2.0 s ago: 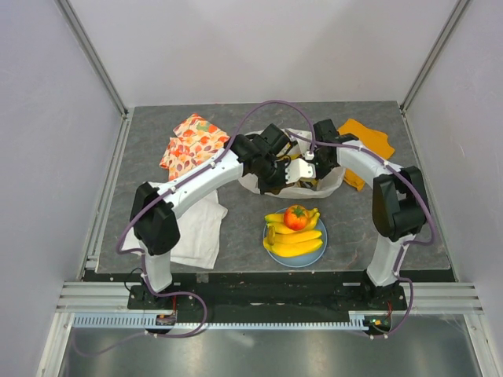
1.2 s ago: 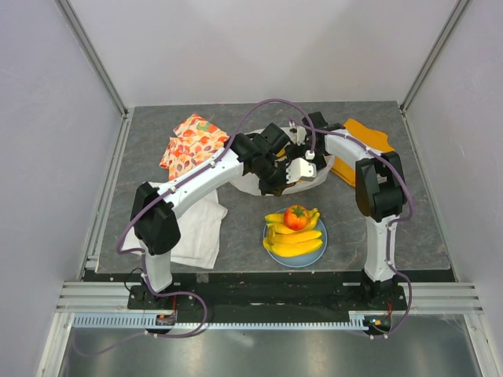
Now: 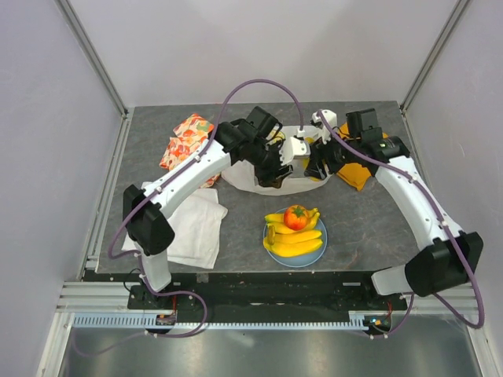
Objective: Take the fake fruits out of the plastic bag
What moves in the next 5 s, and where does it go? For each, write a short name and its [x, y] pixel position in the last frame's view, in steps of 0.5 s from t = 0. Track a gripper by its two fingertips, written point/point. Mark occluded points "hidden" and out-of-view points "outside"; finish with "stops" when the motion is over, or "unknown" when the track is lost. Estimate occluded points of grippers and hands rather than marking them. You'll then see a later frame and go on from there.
white plastic bag: [277, 161] [275, 161] [277, 161] [277, 161] [277, 161] [277, 161] [277, 161] [277, 161] [278, 163] [280, 164] [292, 167]
plump yellow mango: [312, 162] [316, 161] [322, 213] [299, 226] [289, 233] [289, 236] stops
long yellow fruit: hidden [283, 154] [283, 154] [280, 155] [278, 156] [278, 156] [278, 156] [278, 156] [278, 156] [283, 157] [297, 159]
robot's left gripper: [278, 172]/[280, 186] [277, 138]/[285, 161] [272, 119]/[284, 142] [270, 121]/[281, 143] [265, 124]/[276, 148] [263, 127]/[275, 150] [264, 129]/[275, 152] [247, 119]/[264, 140] [274, 148]/[286, 171] [283, 156]/[294, 177] [277, 175]/[277, 175]
robot's right gripper: [305, 173]/[317, 162] [317, 181]/[327, 166] [331, 231]/[335, 215] [302, 243]/[302, 225] [288, 239]/[296, 225] [285, 247]/[298, 230] [287, 248]/[300, 228] [308, 199]/[324, 178] [296, 171]/[308, 161] [293, 161]/[308, 151] [333, 178]/[351, 170]

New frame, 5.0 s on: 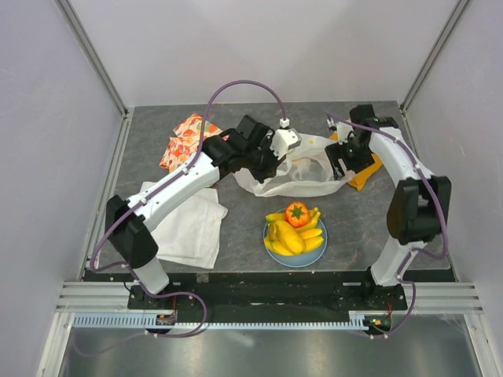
white plastic bag: [292, 167] [295, 171] [297, 171] [309, 176] [312, 177] [311, 177] [306, 171] [302, 168] [305, 169] [319, 180] [321, 185]
long yellow fruit: [297, 159] [296, 161] [298, 161] [313, 168] [313, 167] [311, 166] [307, 162] [304, 158] [305, 155] [318, 172] [321, 178]
orange-pink peach: hidden [266, 167] [265, 167] [278, 170] [280, 168] [280, 168] [280, 167] [276, 167] [276, 169] [286, 176] [290, 180]
robot's left gripper: [275, 175]/[275, 175] [268, 168]/[268, 168] [260, 155]/[260, 155] [270, 160]/[270, 160] [277, 153]/[277, 153] [281, 152]/[281, 152] [283, 154]/[283, 154] stops
robot's right gripper: [335, 180]/[354, 172] [316, 174]/[329, 164] [307, 165]/[314, 158] [348, 203]/[356, 195] [324, 175]/[329, 167] [314, 174]/[321, 162] [310, 171]/[320, 160] [307, 167]/[315, 158] [316, 161]/[323, 153] [328, 193]/[341, 181] [322, 193]/[328, 181]

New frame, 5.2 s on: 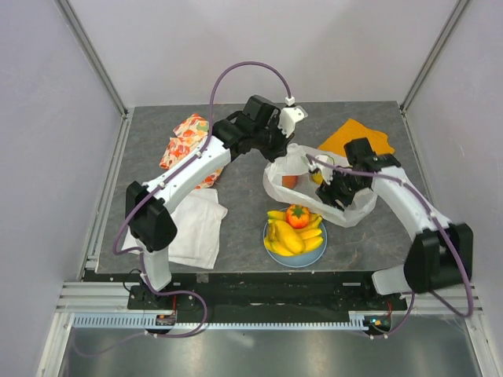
white plastic bag: [319, 186] [319, 188] [316, 182] [313, 175] [318, 168] [326, 159] [324, 165] [322, 168] [320, 166] [320, 170] [319, 170]
long yellow fruit: [321, 177] hidden hidden hidden hidden [321, 146] [323, 154] [327, 157] [325, 155] [325, 158] [323, 159]
orange-pink peach: [289, 181] [292, 184] hidden hidden hidden [297, 170] hidden [299, 173] [295, 173] hidden hidden
robot's left gripper: [286, 154]/[286, 154] [286, 158]/[286, 158] [287, 161]/[287, 161] [287, 161]/[287, 161] [287, 161]/[287, 161] [291, 149]/[291, 149] [282, 146]/[282, 146] [271, 113]/[290, 129] [288, 134]/[304, 150] [287, 144]/[287, 144] [279, 141]/[291, 153]
robot's right gripper: [325, 213]/[331, 198] [319, 197]/[327, 183] [317, 184]/[327, 171] [315, 181]/[326, 164] [320, 180]/[325, 173] [324, 155]/[331, 147] [326, 169]/[333, 163] [327, 169]/[335, 162] [324, 163]/[331, 157] [323, 169]/[329, 163] [322, 170]/[328, 164]

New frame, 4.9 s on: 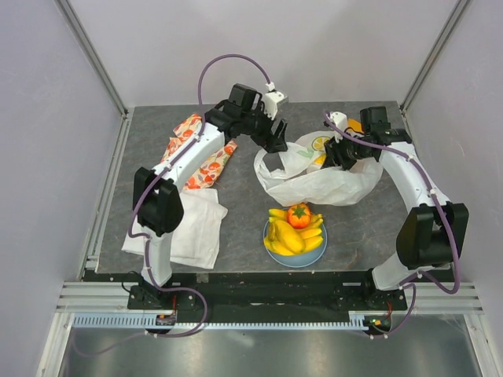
white plastic bag: [319, 170] [318, 170] [311, 160] [303, 155] [301, 159] [299, 164] [298, 166] [302, 169] [313, 167] [319, 168] [325, 174]
long yellow fruit: [323, 159] [320, 156] [321, 144] [316, 139] [315, 144] [311, 150] [308, 154] [308, 146] [308, 127] [304, 129] [310, 147]
orange-pink peach: hidden hidden [299, 192] [290, 183] [292, 188] [291, 194] [291, 195] hidden [293, 195] [296, 194] [298, 190]
robot's left gripper: [274, 137]/[287, 149] [277, 141]/[277, 141] [264, 136]/[264, 136] [264, 112]/[277, 122] [296, 144]/[305, 154] [298, 152]/[309, 158] [301, 152]/[311, 155] [304, 138]/[307, 140] [296, 115]/[300, 118] [294, 119]/[297, 122] [295, 124]/[298, 127]
robot's right gripper: [322, 170]/[329, 163] [323, 169]/[329, 163] [321, 158]/[328, 151] [315, 152]/[322, 146] [314, 156]/[322, 151] [310, 163]/[317, 157] [308, 168]/[314, 162] [309, 169]/[323, 156] [316, 154]/[332, 139] [316, 142]/[333, 125] [304, 148]/[312, 138]

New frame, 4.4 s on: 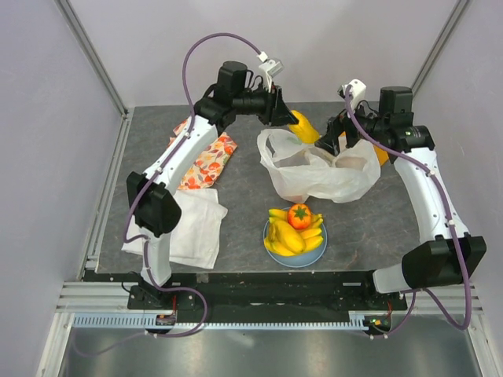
white plastic bag: [318, 167] [324, 173] [330, 179] stops
long yellow fruit: [303, 127] [309, 145] [315, 163] [332, 212] hidden [330, 239] [325, 239] [326, 244] [329, 247] hidden hidden
orange-pink peach: [296, 195] [297, 191] [299, 187] stops
robot's left gripper: [293, 117]/[297, 121] [295, 124]/[298, 127] [281, 116]/[289, 121] [263, 108]/[273, 113] [255, 113]/[265, 119] [253, 118]/[264, 124] [253, 118]/[264, 124] [254, 118]/[264, 125] stops
robot's right gripper: [316, 143]/[333, 125] [304, 149]/[313, 136] [322, 173]/[327, 163] [354, 229]/[352, 216] [358, 245]/[350, 234] [339, 240]/[330, 231] [338, 243]/[324, 226] [343, 246]/[326, 223] [342, 249]/[335, 238] [345, 246]/[344, 243] [338, 241]/[337, 240]

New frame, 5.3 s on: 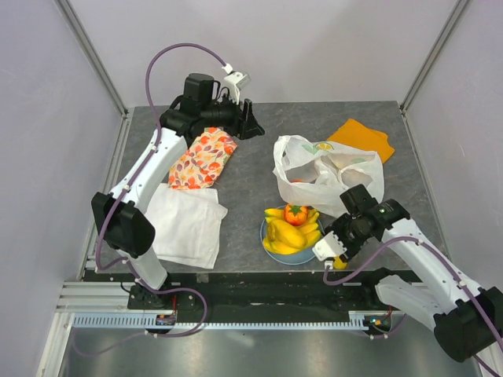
long yellow fruit: [336, 252] [336, 252] [336, 252] [337, 251] [341, 246] [342, 239] [324, 243] hidden hidden hidden hidden
robot's left gripper: [254, 125]/[264, 132] [252, 128]/[262, 135] [247, 130]/[257, 136] [231, 125]/[243, 130] [224, 122]/[235, 127] [228, 119]/[238, 124] [226, 120]/[237, 126] [224, 125]/[235, 131] [222, 128]/[233, 134] stops
robot's right gripper: [344, 245]/[333, 231] [346, 255]/[347, 229] [335, 251]/[349, 233] [334, 256]/[346, 244] [340, 247]/[346, 240] [347, 235]/[350, 224] [319, 251]/[313, 238] [318, 249]/[310, 238] [320, 254]/[311, 246] [316, 251]/[306, 242] [318, 253]/[303, 239]

